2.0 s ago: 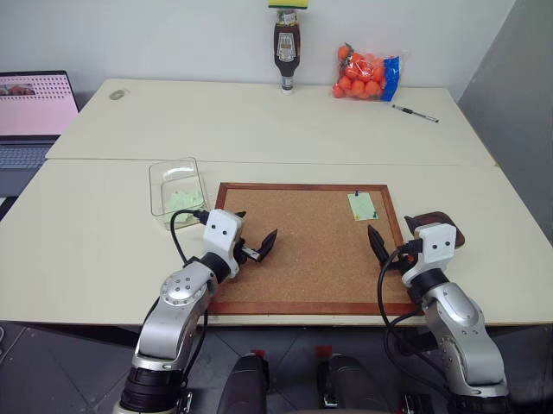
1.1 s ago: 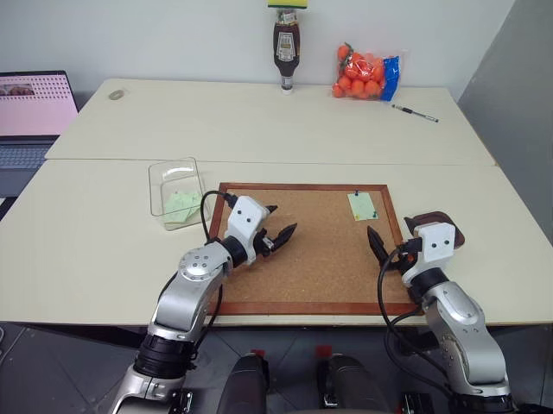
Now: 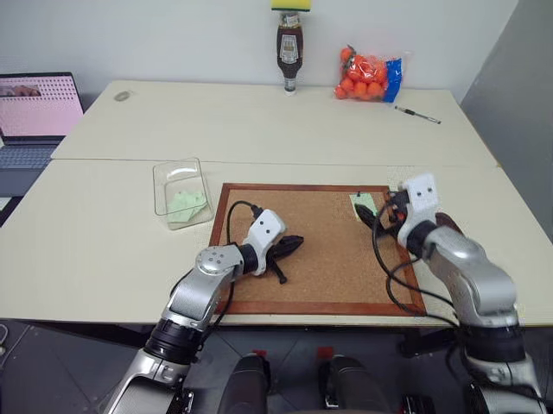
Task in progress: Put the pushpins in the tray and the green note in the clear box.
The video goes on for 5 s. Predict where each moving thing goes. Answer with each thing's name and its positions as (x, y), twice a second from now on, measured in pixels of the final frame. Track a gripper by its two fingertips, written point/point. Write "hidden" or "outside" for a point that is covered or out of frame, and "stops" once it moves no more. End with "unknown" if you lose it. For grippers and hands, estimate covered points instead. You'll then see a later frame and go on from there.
blue pushpin: (359, 194) hidden hidden hidden hidden hidden hidden hidden hidden (436, 223) (436, 223)
right gripper: (355, 204)/(389, 191) (351, 198)/(377, 188) (353, 195)/(368, 190) (359, 192)/(364, 190) (363, 185)/(367, 183) (382, 186)/(387, 184) (428, 221)/(434, 219) (422, 211)/(438, 208) (398, 207)/(420, 203) (377, 213)/(395, 207) (376, 215)/(383, 211)

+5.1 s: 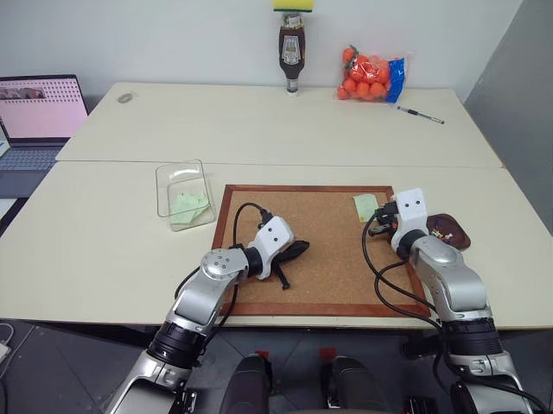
green paper note: (366, 207) (364, 207) (362, 206) (359, 206) (359, 206) (359, 206) (360, 206) (364, 204) (363, 199) (357, 203) (355, 201)
left gripper: (308, 241)/(309, 244) (308, 242)/(310, 244) (308, 242)/(310, 245) (308, 242)/(310, 245) (308, 242)/(310, 245) (308, 242)/(310, 244) (308, 242)/(310, 245) (308, 242)/(310, 245) (309, 239)/(312, 243) (311, 219)/(324, 226) (317, 194)/(336, 202)
right gripper: (377, 215)/(382, 212) (395, 219)/(399, 217) (416, 225)/(420, 222) (431, 229)/(438, 225) (414, 226)/(435, 218) (370, 219)/(386, 212) (356, 219)/(369, 213) (359, 213)/(363, 211) (356, 201)/(360, 198) (352, 204)/(356, 201) (349, 202)/(354, 199)

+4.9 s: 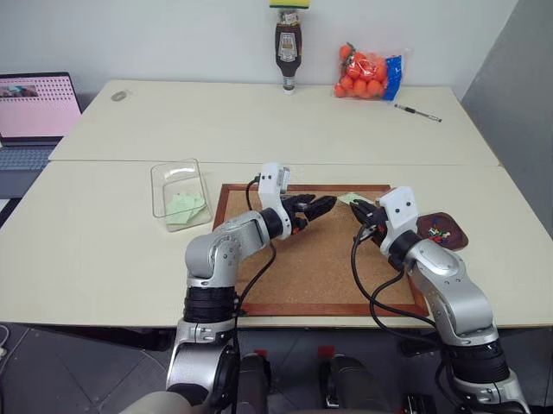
green paper note: (355, 201) (353, 201) (344, 200) (339, 204) (342, 208) (342, 211) (339, 211) (338, 205) (337, 203) (309, 166) hidden
left gripper: (315, 196)/(336, 198) (325, 185)/(338, 215) (339, 187)/(345, 214) (345, 196)/(348, 212) (348, 207)/(350, 211) (348, 210)/(350, 213) (340, 211)/(342, 214) (340, 207)/(342, 209) (339, 205)/(341, 207) (311, 168)/(314, 170) (198, 168)/(201, 170)
right gripper: (350, 203)/(354, 199) (347, 201)/(352, 198) (342, 199)/(346, 196) (341, 197)/(345, 194) (346, 192)/(351, 190) (359, 181)/(363, 179) (411, 211)/(415, 209) (435, 223)/(438, 220) (428, 225)/(445, 216) (424, 195)/(451, 192) (323, 204)/(339, 188)

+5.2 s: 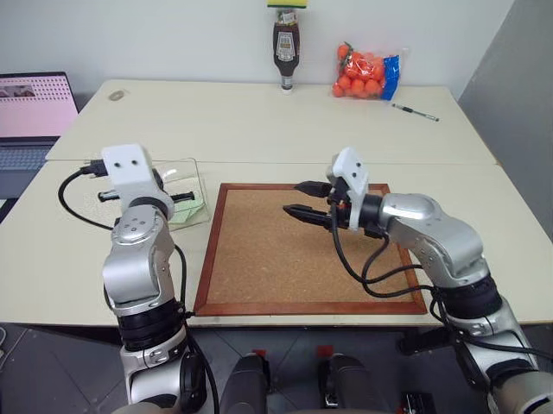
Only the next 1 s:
left gripper: (153, 168)/(156, 170) (168, 186)/(172, 186) (159, 185)/(189, 185)

